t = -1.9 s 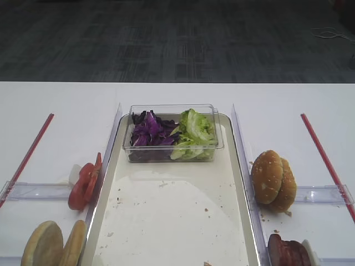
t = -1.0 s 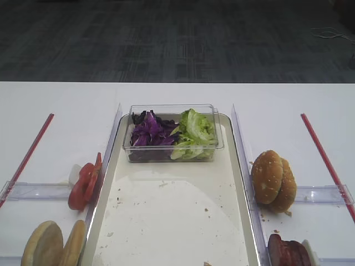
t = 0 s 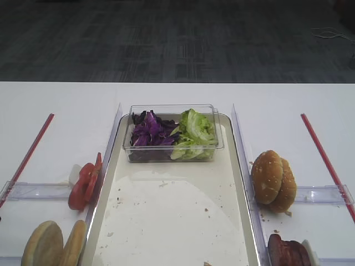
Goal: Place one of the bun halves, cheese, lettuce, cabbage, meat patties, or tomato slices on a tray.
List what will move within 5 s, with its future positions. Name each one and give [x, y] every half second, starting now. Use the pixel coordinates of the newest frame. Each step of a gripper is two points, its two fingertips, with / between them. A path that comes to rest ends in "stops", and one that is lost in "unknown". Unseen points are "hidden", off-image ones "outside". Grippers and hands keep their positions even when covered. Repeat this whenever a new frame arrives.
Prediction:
plain bottom bun half: [73, 248] [73, 248] [73, 248] [73, 248] [73, 248] [71, 246] [69, 244] [69, 236] [72, 217] [80, 201] [102, 199]
robot's left gripper: outside [15, 248]/[45, 253] [49, 260]/outside [59, 261]/outside [57, 258]/[84, 265] [59, 256]/[76, 261] [57, 251]/[68, 255] [56, 229]/[66, 232] [64, 207]/[74, 210] [70, 191]/[79, 192] [90, 201]/[98, 202]

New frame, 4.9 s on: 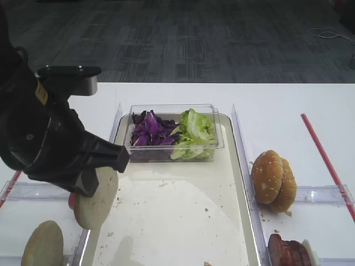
plain bottom bun half: [96, 197] [121, 202] [150, 187] [172, 181] [181, 185] [180, 196] [179, 207] [177, 211] [175, 212] [173, 214] [173, 219]
robot's left gripper: [86, 192]/[94, 193] [110, 197]/[118, 197] [136, 187]/[142, 184] [159, 181]/[164, 177] [168, 184]/[172, 180] [169, 196]/[173, 192] [167, 206]/[171, 202] [165, 209]/[169, 206] [161, 213]/[175, 202] [160, 215]/[175, 203] [149, 221]/[166, 210]

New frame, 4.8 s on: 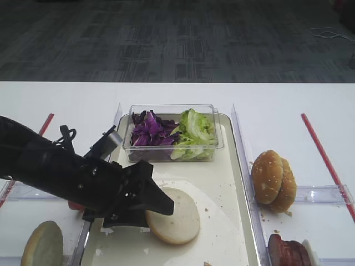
robot's left gripper: [156, 220]/[172, 209] [144, 218]/[163, 209] [136, 219]/[155, 211] [115, 209]/[137, 206] [81, 205]/[105, 206] [56, 177]/[81, 181] [31, 169]/[57, 175] outside/[3, 160] outside outside outside

